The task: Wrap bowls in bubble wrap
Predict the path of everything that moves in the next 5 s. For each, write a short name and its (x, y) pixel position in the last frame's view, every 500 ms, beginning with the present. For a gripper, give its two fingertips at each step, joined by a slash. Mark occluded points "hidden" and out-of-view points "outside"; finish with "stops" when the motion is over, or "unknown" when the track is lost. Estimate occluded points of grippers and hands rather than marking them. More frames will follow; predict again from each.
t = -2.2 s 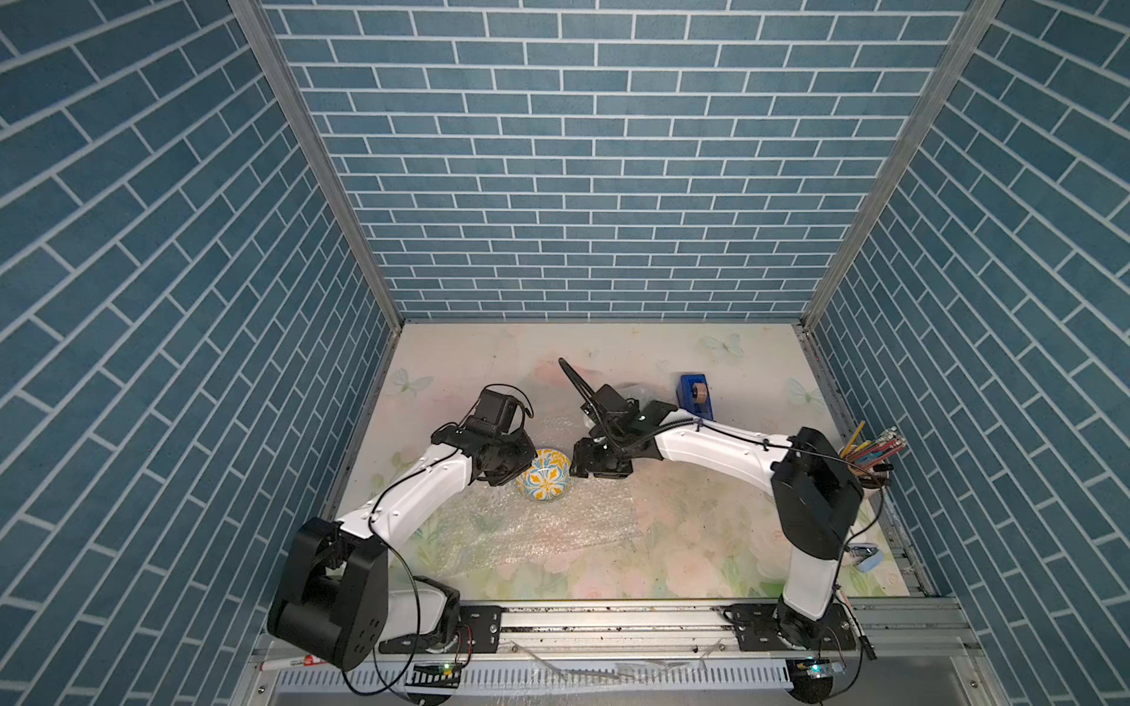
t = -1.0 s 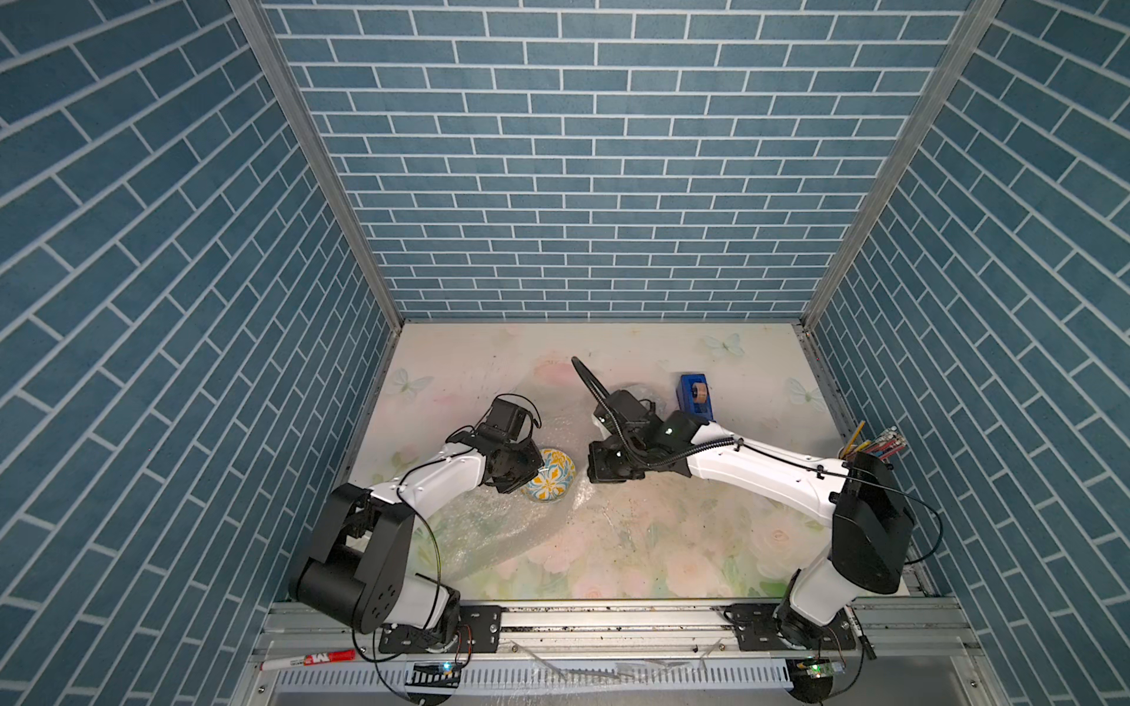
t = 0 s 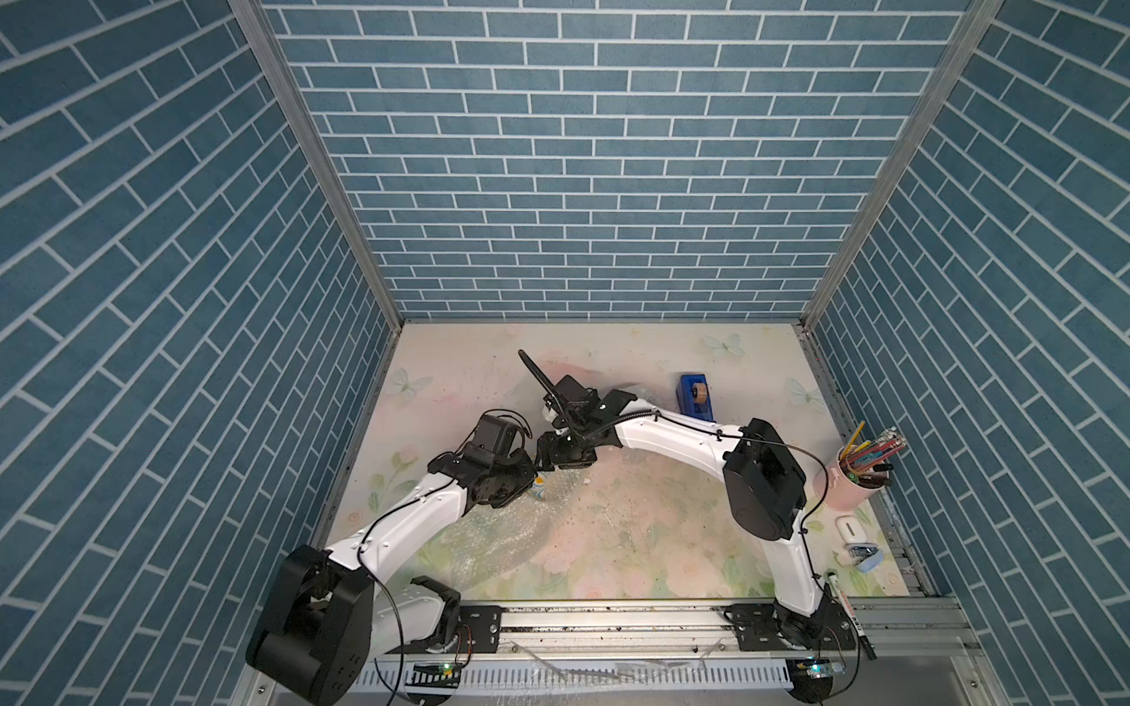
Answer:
clear bubble wrap sheet: (505, 491) (507, 491) (507, 491) (507, 491) (510, 489) (509, 491) (507, 489) (507, 489) (508, 489) (522, 480) (533, 483)
robot's left gripper: (533, 479)/(533, 479) (543, 476)/(544, 475) (542, 470)/(543, 470) (546, 480)/(546, 480) (552, 480)/(553, 480) (552, 470)/(553, 469) (459, 478)/(481, 450) (433, 483)/(451, 458) (461, 465)/(462, 465) (516, 430)/(516, 430) (553, 473)/(553, 473)
robot's right gripper: (536, 469)/(557, 466) (548, 453)/(568, 451) (551, 463)/(551, 463) (538, 467)/(549, 467) (546, 449)/(562, 450) (560, 471)/(560, 471) stops

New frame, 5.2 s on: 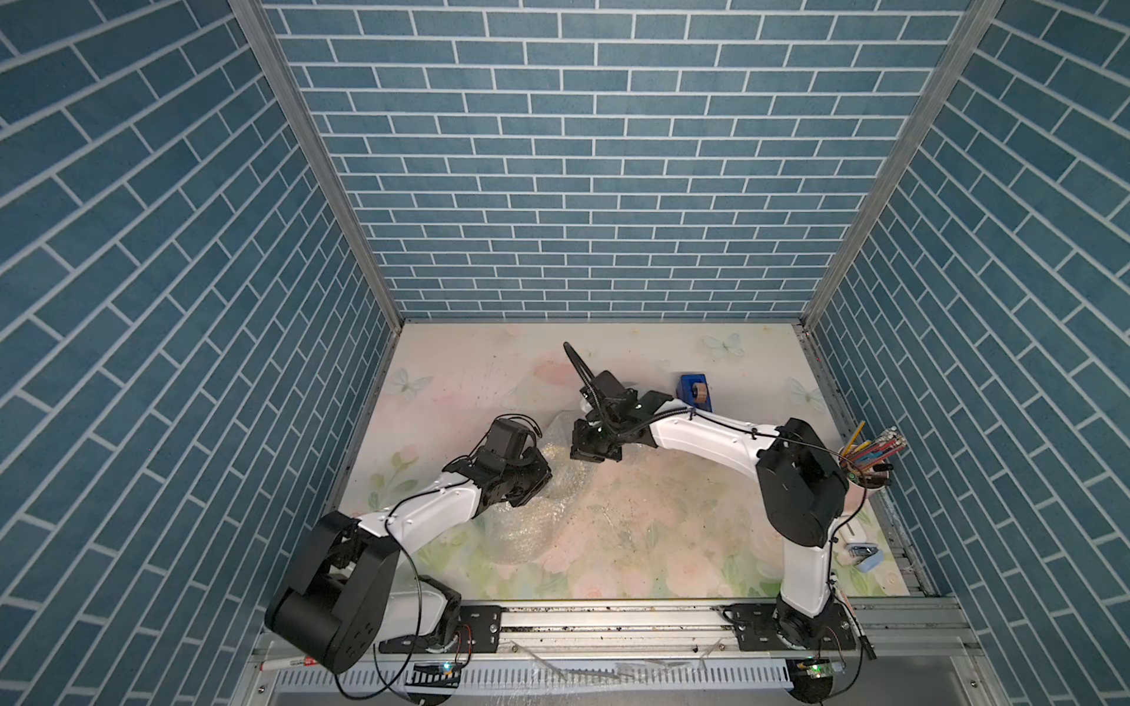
robot's right gripper: (571, 457)/(571, 457) (556, 456)/(556, 456) (565, 476)/(565, 476) (578, 463)/(581, 464) (596, 442)/(614, 446) (592, 426)/(608, 431) (604, 429)/(604, 429) (602, 414)/(616, 417) (610, 422)/(610, 422) (558, 431)/(558, 431) (557, 467)/(557, 467)

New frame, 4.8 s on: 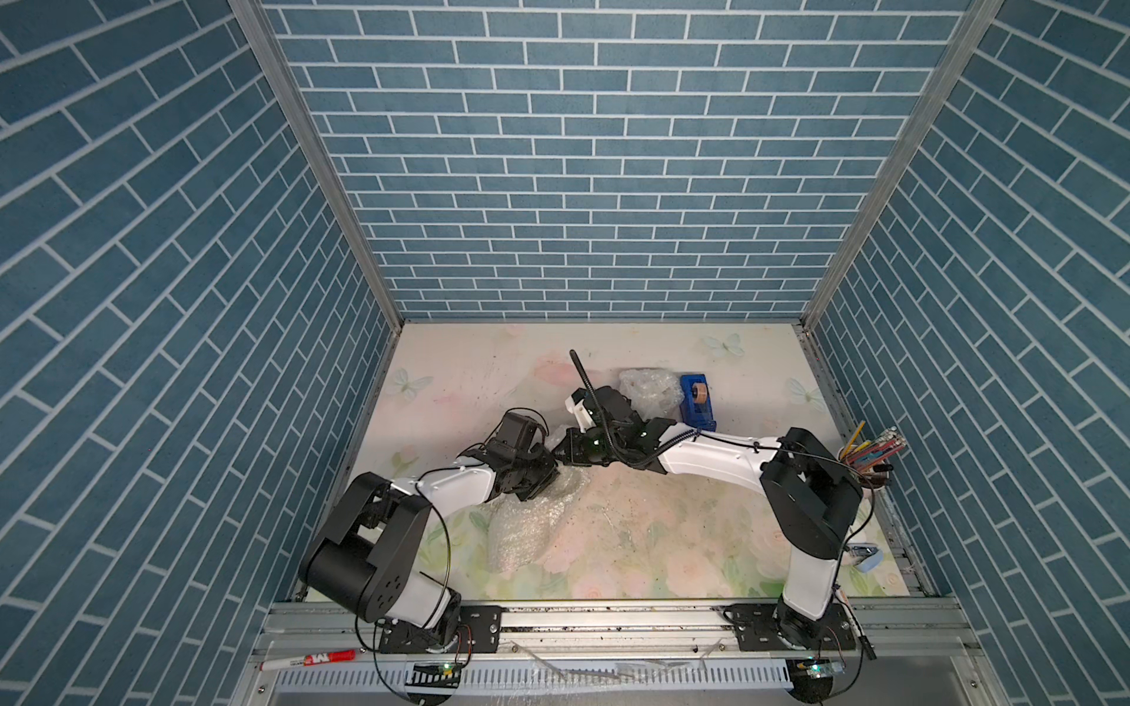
clear bubble wrap sheet: (537, 494) (537, 492) (537, 492) (540, 491) (540, 491) (561, 485) (567, 482) stops
robot's left gripper: (556, 475)/(558, 473) (541, 454)/(547, 446) (557, 452)/(562, 445) (558, 467)/(561, 463) (557, 467)/(560, 463) (560, 461)/(563, 458) (558, 467)/(561, 463) (557, 466)/(561, 461) (556, 433)/(560, 427) (564, 442)/(567, 438) (562, 449)/(565, 446)
robot's right gripper: (552, 454)/(552, 454) (562, 472)/(562, 472) (561, 476)/(561, 476) (568, 463)/(582, 462) (577, 480)/(589, 481) (590, 444)/(597, 444) (579, 411)/(599, 411) (569, 453)/(569, 453) (572, 455)/(572, 455) (571, 454)/(571, 454) (602, 449)/(618, 449)

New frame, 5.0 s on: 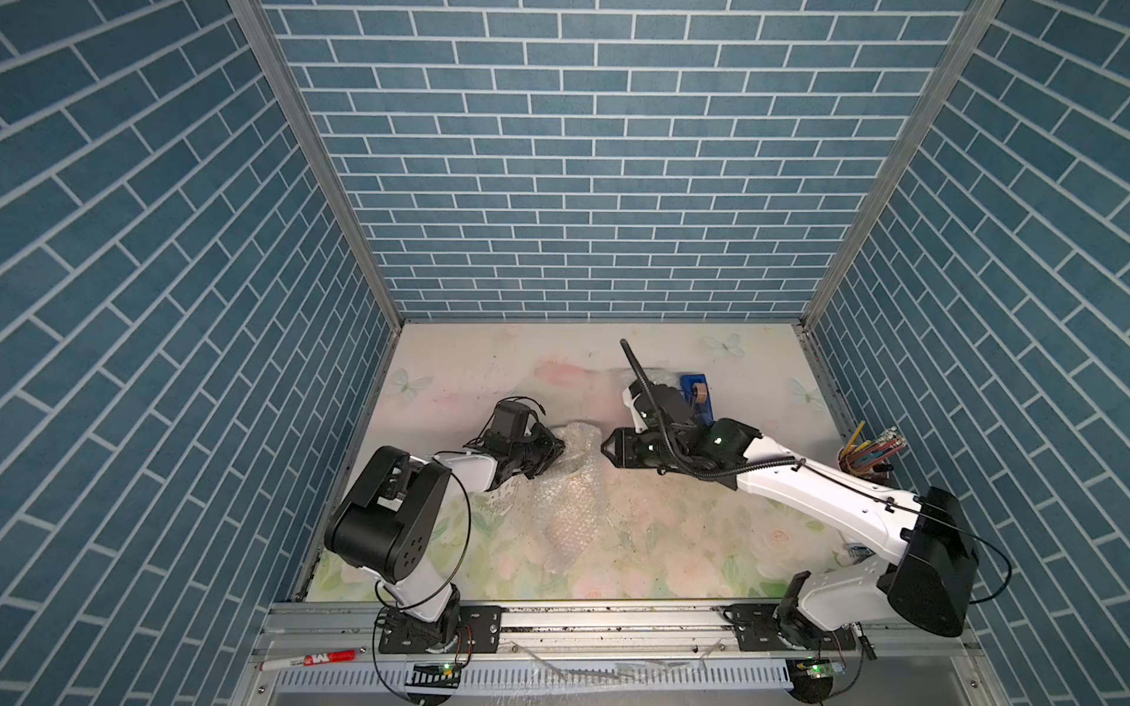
clear bubble wrap sheet: (570, 482) (570, 482) (570, 482) (570, 482) (570, 480) (570, 477) (570, 452) stops
robot's right gripper: (602, 450)/(618, 450) (559, 526)/(582, 518) (543, 568)/(565, 553) (570, 554)/(591, 543) (577, 536)/(599, 532) (583, 527)/(583, 527) (571, 446)/(571, 446) stops

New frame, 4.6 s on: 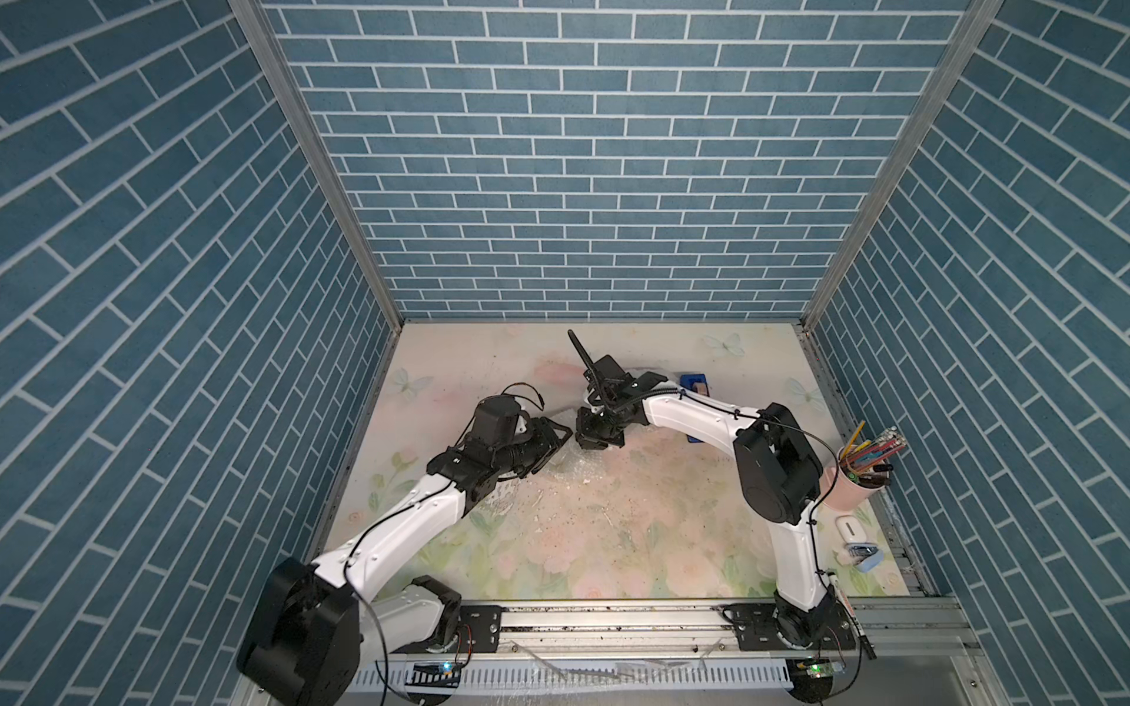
robot's left gripper: (559, 445)/(571, 432) (563, 454)/(575, 443) (565, 430)/(565, 430) (555, 432)/(555, 432) (555, 432)/(555, 432) (543, 429)/(558, 419) (536, 433)/(555, 422) (545, 441)/(553, 437) (554, 446)/(557, 444) stops
robot's right gripper: (577, 446)/(577, 446) (575, 445)/(575, 445) (574, 443)/(574, 443) (573, 426)/(589, 430) (562, 444)/(562, 444) (565, 448)/(565, 448) (565, 448)/(565, 448) (565, 448)/(565, 448) (602, 418)/(618, 420) (709, 434)/(726, 446) (718, 403)/(728, 412)

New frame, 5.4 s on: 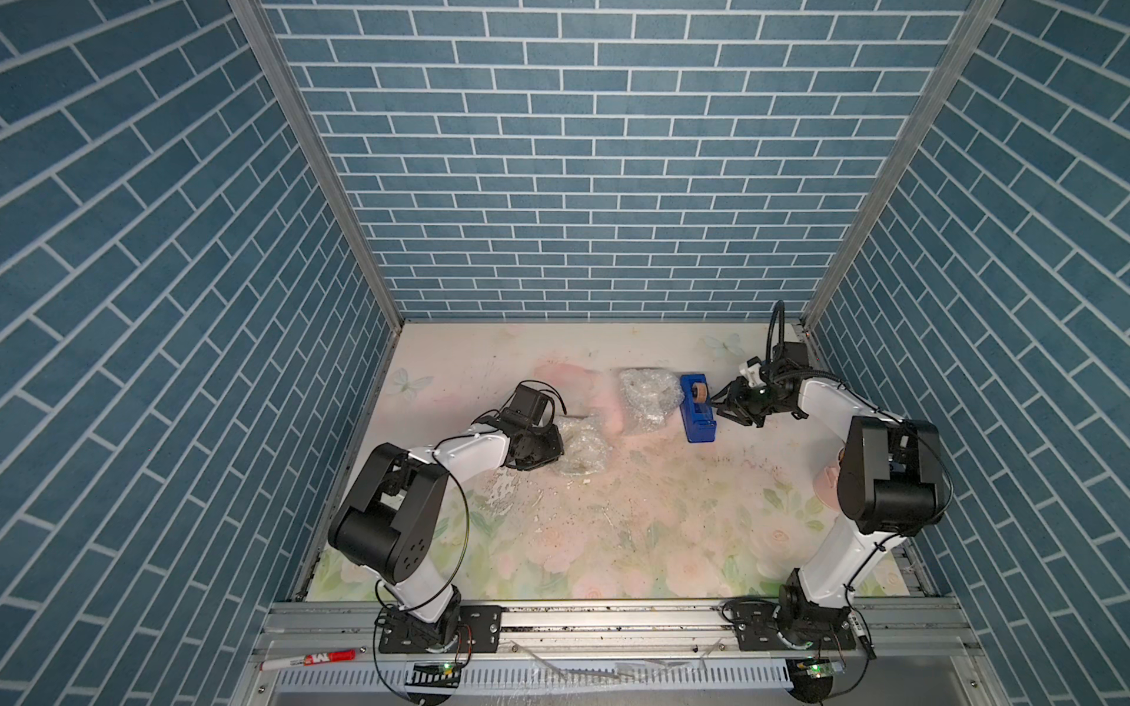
robot's right gripper: (709, 403)/(717, 411) (703, 402)/(709, 409) (702, 408)/(705, 412) (702, 408)/(706, 413) (707, 411)/(709, 412) (705, 407)/(709, 412) (705, 411)/(705, 411) (705, 409)/(705, 409) (704, 408)/(704, 408) (708, 428)/(708, 428) (711, 446)/(711, 446)

